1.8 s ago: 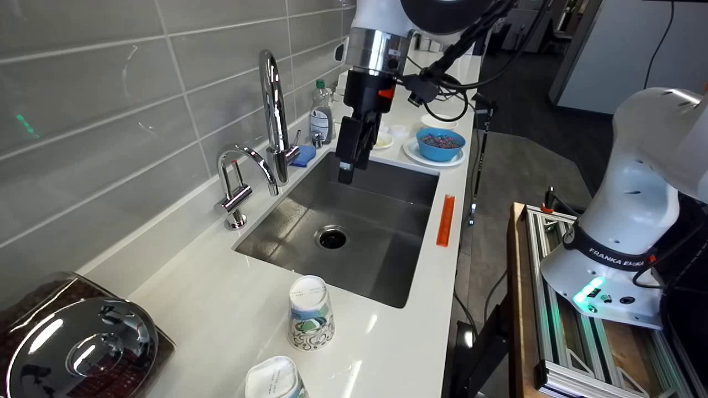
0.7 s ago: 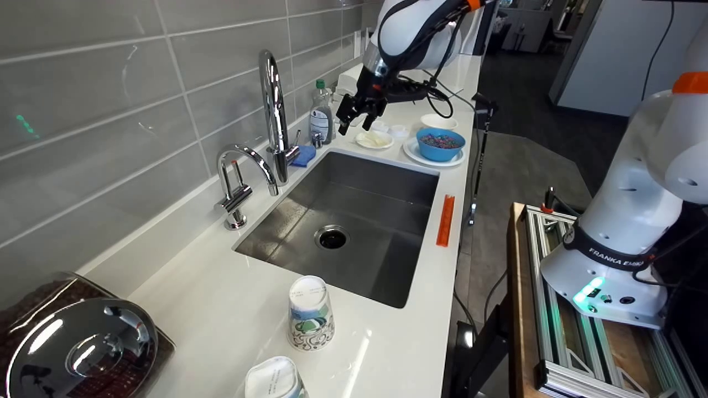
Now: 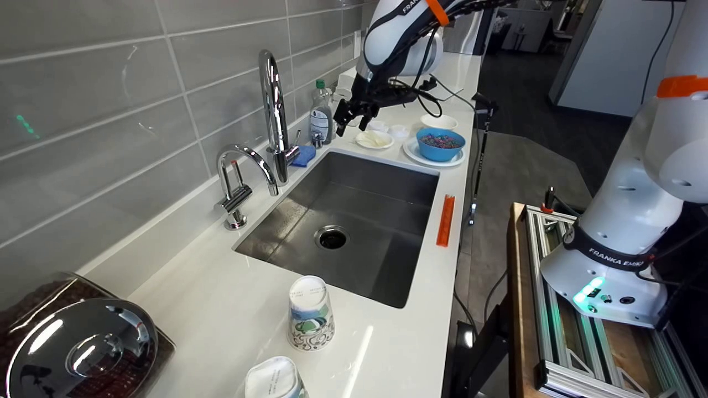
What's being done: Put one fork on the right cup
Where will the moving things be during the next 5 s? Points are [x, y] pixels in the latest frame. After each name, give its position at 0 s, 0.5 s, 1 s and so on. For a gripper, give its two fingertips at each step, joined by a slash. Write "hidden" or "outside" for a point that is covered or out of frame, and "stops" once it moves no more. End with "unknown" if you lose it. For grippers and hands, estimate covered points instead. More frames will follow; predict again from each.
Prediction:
gripper: [360, 129]/[340, 135] [360, 119]/[342, 126] [363, 115]/[351, 124] [366, 120]/[355, 130] [366, 121]/[355, 130] [367, 125]/[357, 135] [367, 127]/[357, 136] [370, 130]/[360, 140] [366, 136]/[360, 141] stops

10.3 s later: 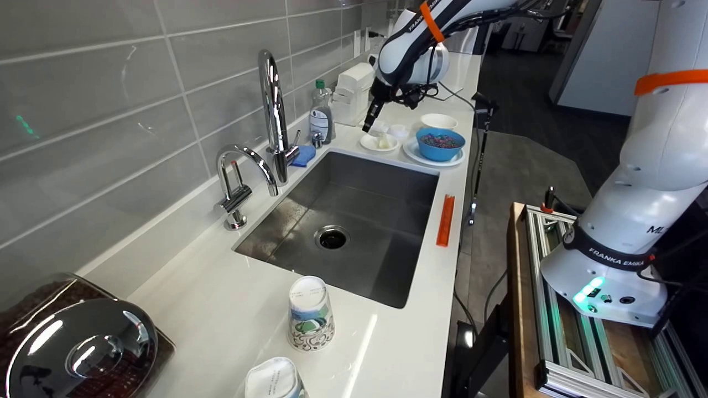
cream plastic fork: [362, 127] [358, 146] [356, 161] [351, 172] [344, 182] [331, 203] [329, 221] [327, 235] [329, 248] [316, 268] [312, 277]
gripper: [367, 128]/[365, 131] [362, 146]/[363, 149] [360, 165]/[362, 168] [360, 165]/[363, 168] [348, 179]/[352, 182] [333, 198]/[339, 201] [334, 214]/[342, 217] [330, 224]/[339, 227] [332, 237]/[342, 239] [324, 252]/[334, 254] [317, 264]/[327, 266]

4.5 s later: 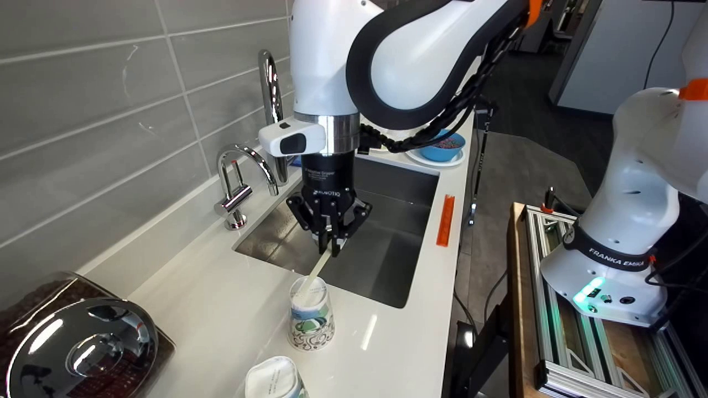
cream plastic fork: [316, 268] [312, 277] [311, 283] [311, 287] [309, 290] [307, 293] [302, 290] [306, 289] stops
gripper: [325, 251]/[335, 253] [317, 264]/[327, 265] [315, 267]/[325, 269] [316, 271]/[326, 272] [314, 275]/[325, 277] [312, 277]/[323, 278] [305, 277]/[322, 279] [291, 271]/[336, 277] [288, 266]/[337, 273] [287, 242]/[333, 251] [295, 222]/[337, 232]

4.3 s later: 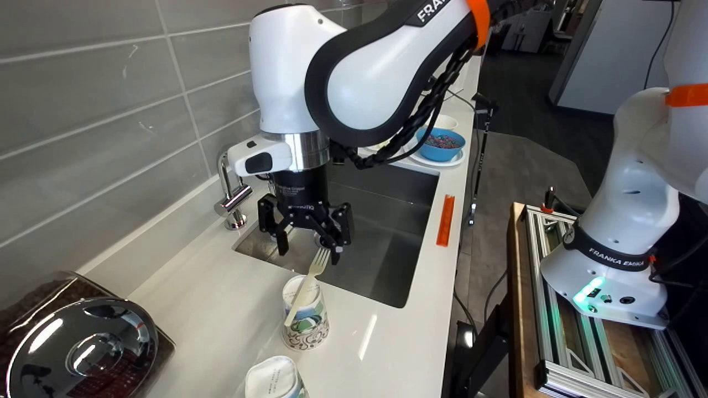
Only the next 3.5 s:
tall chrome faucet: [275, 116] [280, 115] [284, 115] [289, 114] [294, 113] stops
gripper: [286, 253]/[334, 261] [291, 226]/[334, 236] [306, 215]/[347, 226] [328, 205]/[366, 219] [348, 206]/[385, 219] [354, 226]/[391, 235] [356, 231]/[394, 238] [367, 207]/[405, 220]

